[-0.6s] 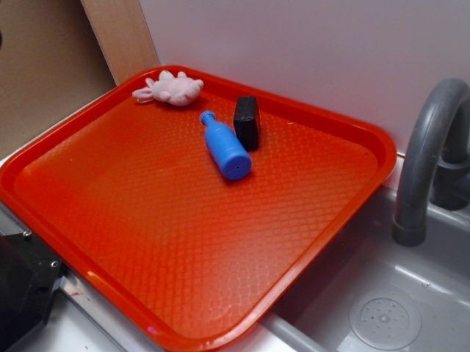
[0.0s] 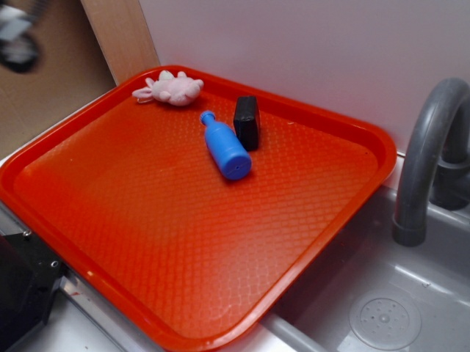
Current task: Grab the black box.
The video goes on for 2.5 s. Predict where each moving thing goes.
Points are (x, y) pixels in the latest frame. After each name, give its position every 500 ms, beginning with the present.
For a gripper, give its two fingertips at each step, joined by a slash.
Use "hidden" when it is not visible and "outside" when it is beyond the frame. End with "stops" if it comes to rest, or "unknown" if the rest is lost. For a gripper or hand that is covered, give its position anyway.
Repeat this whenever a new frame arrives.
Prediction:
black box: (248, 123) (248, 123) (252, 121) (252, 116) (237, 98) (128, 30)
blue plastic bottle: (227, 147) (227, 147) (229, 146) (230, 147) (226, 154) (241, 144)
robot's right gripper: (1, 39)/(31, 51) (151, 93)/(198, 94) (216, 92)/(267, 90) (248, 124)/(284, 127) (226, 93)/(258, 97) (88, 13)/(108, 16)

